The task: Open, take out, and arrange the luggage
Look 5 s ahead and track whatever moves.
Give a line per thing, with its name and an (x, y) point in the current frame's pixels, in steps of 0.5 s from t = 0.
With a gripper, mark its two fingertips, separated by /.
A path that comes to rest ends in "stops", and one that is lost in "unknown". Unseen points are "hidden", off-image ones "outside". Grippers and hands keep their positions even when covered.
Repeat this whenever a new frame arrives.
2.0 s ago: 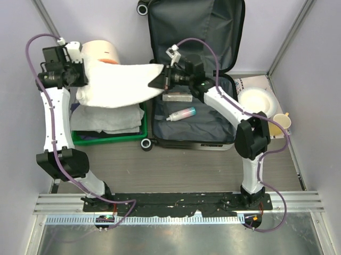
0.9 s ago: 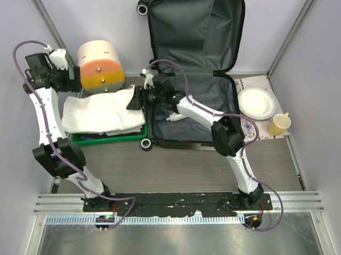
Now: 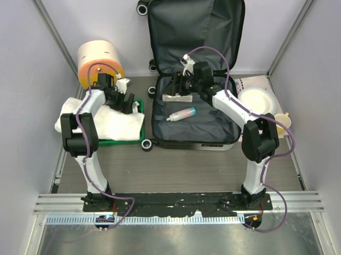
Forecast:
white towel: (101, 120) (86, 141) (83, 148) stops
green tray with folded clothes: (106, 122) (94, 144) (90, 151) stops
grey-green drawer: (104, 86) (104, 86) (104, 86) (104, 86) (104, 86) (104, 86) (104, 86) (104, 88) (105, 94) stops
robot's left gripper: (119, 109)/(132, 114) (107, 133)/(121, 137) (92, 104)/(110, 103) (102, 102)/(110, 93) (101, 94)/(105, 89) (102, 91)/(106, 86) (103, 91)/(106, 87) (104, 94)/(105, 93) (105, 105)/(106, 103) (96, 100)/(106, 90) (94, 95)/(107, 89)
robot's right gripper: (163, 92)/(172, 91) (169, 90)/(178, 89) (171, 91)/(180, 90) (177, 91)/(185, 91) (180, 92)/(189, 92) (181, 92)/(190, 92) (182, 93)/(191, 93) (183, 93)/(192, 93) (183, 94)/(191, 93) (185, 102)/(190, 93) (183, 122)/(181, 112)

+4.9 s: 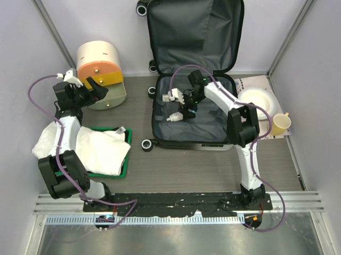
pink and teal bottle: (182, 115) (181, 117) (181, 117) (175, 99) (163, 112) (162, 120) (160, 119) (124, 105) (110, 95) (105, 96) (104, 95)
robot's left gripper: (94, 95)/(107, 89) (99, 96)/(112, 92) (104, 89)/(118, 89) (131, 92)/(141, 107) (150, 104)/(152, 122) (157, 111)/(155, 125) (156, 115)/(154, 124) (120, 101)/(122, 110) (105, 90)/(108, 97) (102, 83)/(107, 95) (103, 93)/(104, 95)
robot's right gripper: (184, 119)/(182, 109) (182, 120)/(181, 113) (186, 122)/(185, 115) (180, 107)/(182, 100) (164, 119)/(165, 113) (160, 126)/(161, 121) (157, 127)/(159, 122) (174, 84)/(180, 82) (172, 88)/(178, 87) (173, 88)/(180, 85) (174, 90)/(180, 88)

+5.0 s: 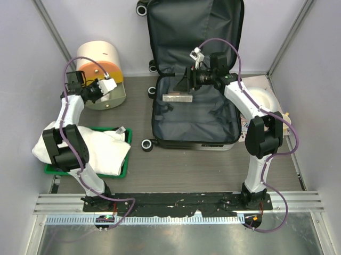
grey-green drawer: (106, 96) (105, 95) (105, 92) (104, 86) (104, 86) (104, 86) (104, 86) (104, 86) (104, 86) hidden hidden
robot's left gripper: (103, 91)/(104, 93) (105, 107)/(106, 108) (105, 103)/(106, 104) (103, 92)/(104, 93) (102, 89)/(108, 91) (96, 85)/(102, 81) (94, 80)/(99, 76) (96, 80)/(100, 76) (99, 79)/(100, 77) (99, 87)/(101, 86) (97, 95)/(105, 87)
robot's right gripper: (173, 90)/(180, 87) (174, 93)/(181, 90) (183, 111)/(189, 106) (190, 126)/(195, 122) (190, 124)/(195, 119) (192, 109)/(198, 104) (195, 106)/(202, 101) (196, 106)/(203, 101) (196, 105)/(203, 101) (194, 101)/(201, 96) (190, 93)/(197, 88)

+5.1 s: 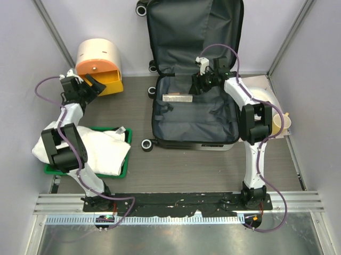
long silver box: (177, 98) (177, 98) (179, 95) (180, 93) (177, 95) (167, 105) (161, 111) (157, 112) (153, 111) (112, 88) (93, 79)
robot's left gripper: (96, 94)/(104, 86) (92, 87)/(103, 81) (92, 87)/(103, 82) (91, 84)/(103, 80) (111, 80)/(125, 84) (140, 94)/(146, 110) (147, 105)/(150, 117) (146, 113)/(148, 121) (146, 115)/(146, 116) (101, 94)/(103, 95) (81, 81)/(84, 82)
robot's right gripper: (189, 93)/(196, 88) (181, 102)/(187, 94) (185, 101)/(188, 96) (189, 99)/(190, 97) (189, 91)/(189, 90) (179, 108)/(179, 106) (173, 111)/(173, 109) (171, 112)/(171, 111) (170, 117)/(169, 108) (168, 102)/(175, 85) (180, 83)/(193, 72)

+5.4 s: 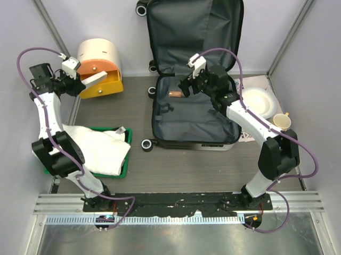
robot's left gripper: (83, 85)/(85, 86) (83, 80)/(86, 82) (80, 75)/(89, 78) (76, 84)/(78, 84) (93, 90)/(95, 90) (91, 84)/(98, 81) (93, 79)/(99, 75) (92, 69)/(97, 64) stops
robot's right gripper: (179, 85)/(193, 75) (180, 86)/(194, 76) (181, 87)/(194, 76) (181, 88)/(194, 78) (182, 91)/(195, 81) (185, 90)/(198, 80) stops

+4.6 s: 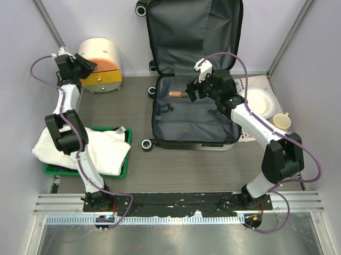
small tan cosmetic bottle: (178, 94) (178, 94) (178, 94) (178, 94) (178, 94) (178, 94) (176, 93) (176, 84) (172, 73) (160, 70) (156, 83)
orange drawer: (97, 66) (97, 66) (97, 69) (97, 74) stops
robot's left gripper: (93, 68)/(96, 64) (93, 68)/(95, 65) (93, 71)/(94, 69) (91, 82)/(97, 75) (83, 79)/(94, 71) (82, 81)/(95, 74) (83, 82)/(95, 75) (91, 80)/(103, 76) (125, 74)/(134, 70) (148, 78)/(154, 70) (154, 74)/(156, 71)
robot's right gripper: (187, 90)/(200, 80) (187, 90)/(200, 81) (186, 90)/(200, 81) (186, 86)/(196, 77) (184, 94)/(190, 85) (182, 99)/(186, 90) (182, 93)/(184, 88) (182, 94)/(184, 90) (175, 75)/(178, 73) (163, 78)/(166, 76) (156, 88)/(159, 86)

